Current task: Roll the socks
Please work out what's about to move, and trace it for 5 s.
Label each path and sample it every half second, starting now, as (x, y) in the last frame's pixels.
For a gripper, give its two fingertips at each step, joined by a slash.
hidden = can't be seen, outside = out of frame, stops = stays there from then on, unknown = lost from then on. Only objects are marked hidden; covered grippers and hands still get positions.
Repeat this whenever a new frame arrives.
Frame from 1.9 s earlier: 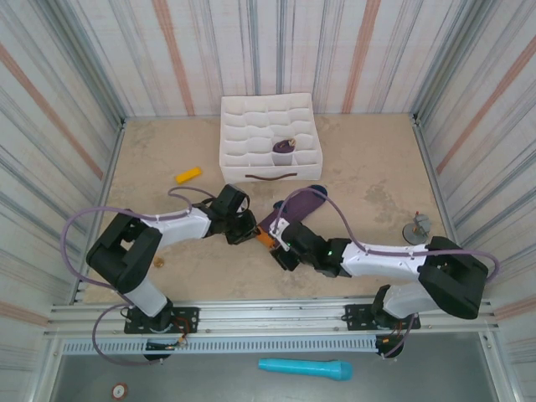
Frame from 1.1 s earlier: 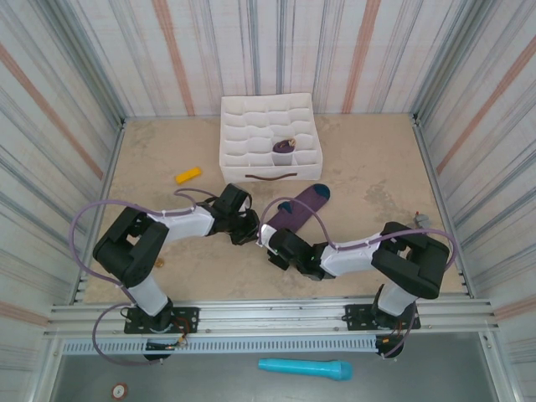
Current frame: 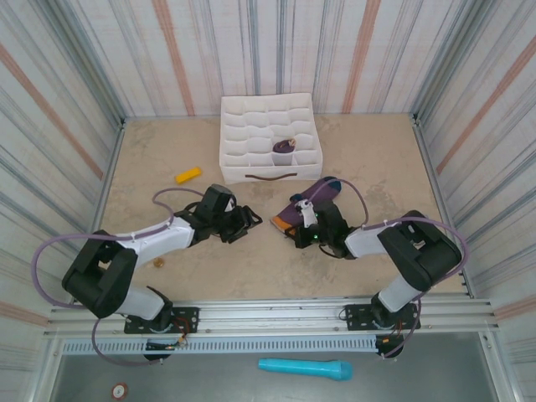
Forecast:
purple sock with teal toe: (307, 203) (312, 202) (317, 199) (319, 199) (319, 199) (317, 200) (297, 210) (292, 214) (292, 213) (292, 210) (294, 204)
robot's left gripper: (248, 231)/(261, 221) (256, 235)/(270, 226) (277, 224)/(287, 219) (285, 220)/(294, 217) (291, 217)/(296, 215) (285, 218)/(287, 217) (264, 227)/(265, 226) (261, 236)/(262, 236) (259, 235)/(261, 235) (258, 234)/(260, 233) (253, 235)/(266, 226)
robot's right gripper: (287, 232)/(287, 231) (294, 229)/(294, 229) (299, 225)/(300, 226) (299, 225)/(300, 226) (301, 224)/(301, 224) (304, 222)/(311, 229) (281, 234)/(298, 228) (267, 255)/(280, 238) (265, 249)/(275, 236) (270, 241)/(271, 239) (272, 233)/(274, 232)

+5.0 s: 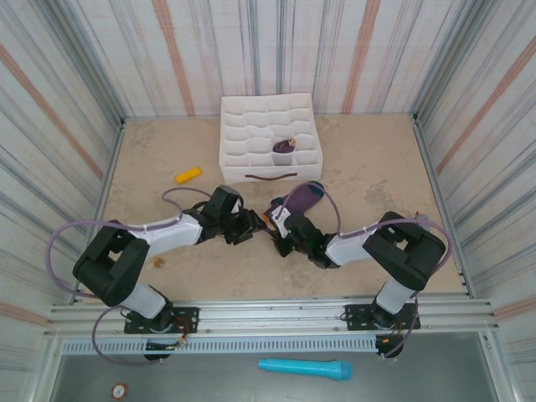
purple sock with teal toe: (294, 203) (292, 203) (294, 203) (296, 203) (299, 201) (300, 201) (297, 205) (293, 211) (289, 215) stops
robot's left gripper: (253, 235)/(266, 226) (251, 231)/(263, 222) (251, 229)/(263, 222) (266, 222)/(277, 217) (271, 219)/(281, 215) (278, 214)/(279, 214) (274, 219)/(275, 219) (266, 227)/(268, 226) (262, 231)/(263, 230) stops
robot's right gripper: (272, 233)/(274, 232) (277, 230)/(278, 230) (283, 229)/(284, 229) (287, 226)/(288, 227) (288, 225)/(289, 227) (289, 223)/(290, 224) (295, 225)/(302, 228) (275, 241)/(291, 229) (268, 250)/(280, 233) (266, 249)/(276, 235) (269, 242)/(271, 239)

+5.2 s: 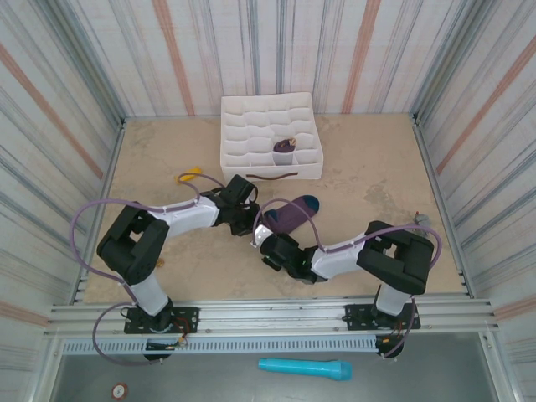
purple sock with teal toe: (288, 216) (288, 214) (290, 212) (294, 209) (296, 206) (298, 205) (299, 204) (294, 206) (285, 211) (282, 215) (280, 217)
robot's left gripper: (261, 229)/(264, 227) (248, 233)/(260, 227) (246, 231)/(257, 225) (249, 231)/(260, 225) (264, 221)/(278, 216) (270, 218)/(282, 213) (279, 214)/(282, 212) (270, 215)/(272, 214) (261, 224)/(264, 223) (259, 227)/(262, 226) (259, 228)/(262, 227)
robot's right gripper: (269, 242)/(271, 239) (271, 234)/(274, 232) (279, 229)/(281, 228) (287, 227)/(289, 228) (290, 226)/(291, 227) (290, 225)/(291, 227) (291, 224)/(293, 226) (290, 224)/(300, 228) (268, 238)/(287, 226) (264, 250)/(277, 230) (265, 242)/(274, 229)

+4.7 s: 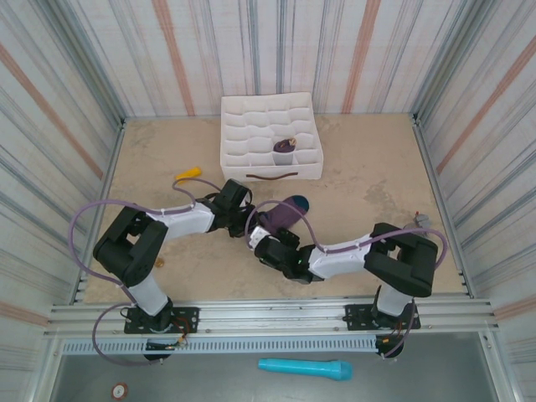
purple sock with teal toe: (280, 217) (281, 217) (280, 218) (277, 213) (278, 209) (280, 206) (283, 202) (284, 201) (285, 200) (283, 202) (283, 208)
robot's left gripper: (259, 228)/(262, 227) (258, 227)/(261, 226) (252, 224)/(260, 220) (247, 224)/(258, 216) (245, 230)/(256, 222) (244, 231)/(255, 223) (249, 231)/(260, 223) (255, 221)/(267, 214) (264, 216)/(276, 209) (265, 211)/(274, 206) (269, 212)/(273, 210)
robot's right gripper: (267, 248)/(279, 230) (265, 240)/(271, 232) (260, 239)/(262, 236) (256, 234)/(259, 232) (263, 227)/(266, 225) (275, 221)/(277, 220) (284, 218)/(285, 219) (286, 217)/(288, 219) (281, 217)/(284, 218) (278, 217)/(280, 218) (273, 226)/(283, 224)

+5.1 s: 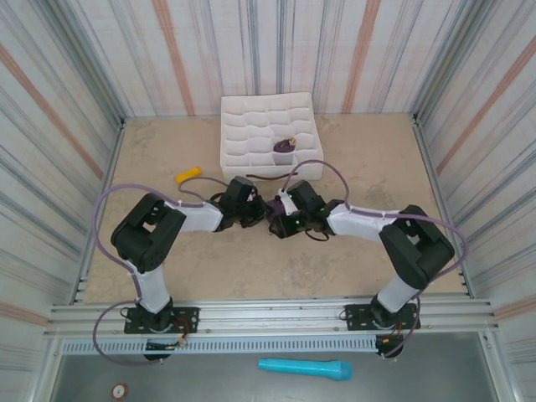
purple sock with teal toe: (283, 209) (282, 217) (281, 220) (281, 220) (281, 219) (280, 213) (280, 209) (283, 203) (286, 199) (287, 200) (284, 205)
robot's left gripper: (269, 213)/(272, 211) (263, 225)/(267, 223) (263, 227)/(266, 225) (263, 228)/(266, 226) (262, 228)/(266, 225) (256, 231)/(267, 223) (251, 226)/(262, 218) (253, 228)/(265, 221) (260, 217)/(272, 210) (270, 209)/(280, 203) (277, 204)/(280, 201)
robot's right gripper: (270, 229)/(283, 224) (264, 243)/(280, 224) (264, 245)/(277, 228) (263, 242)/(274, 229) (270, 235)/(271, 234) (271, 229)/(273, 227) (275, 223)/(277, 222) (282, 215)/(284, 215) (285, 212)/(287, 212) stops

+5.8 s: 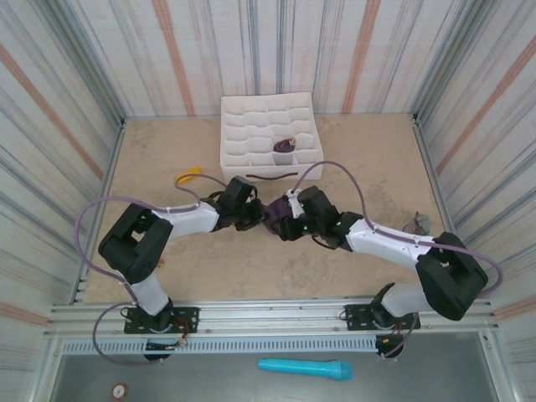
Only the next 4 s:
purple sock with teal toe: (281, 213) (279, 219) (278, 224) (278, 220) (276, 215) (274, 209) (275, 204) stops
robot's left gripper: (265, 218)/(267, 217) (262, 229)/(264, 228) (262, 231)/(264, 230) (254, 234)/(266, 227) (250, 237)/(262, 229) (248, 233)/(260, 226) (252, 229)/(264, 222) (258, 214)/(269, 208) (267, 209)/(271, 206)
robot's right gripper: (272, 226)/(288, 219) (263, 245)/(276, 229) (264, 243)/(275, 230) (269, 233)/(270, 232) (269, 228)/(270, 227) (274, 217)/(276, 217) (277, 213)/(278, 213) stops

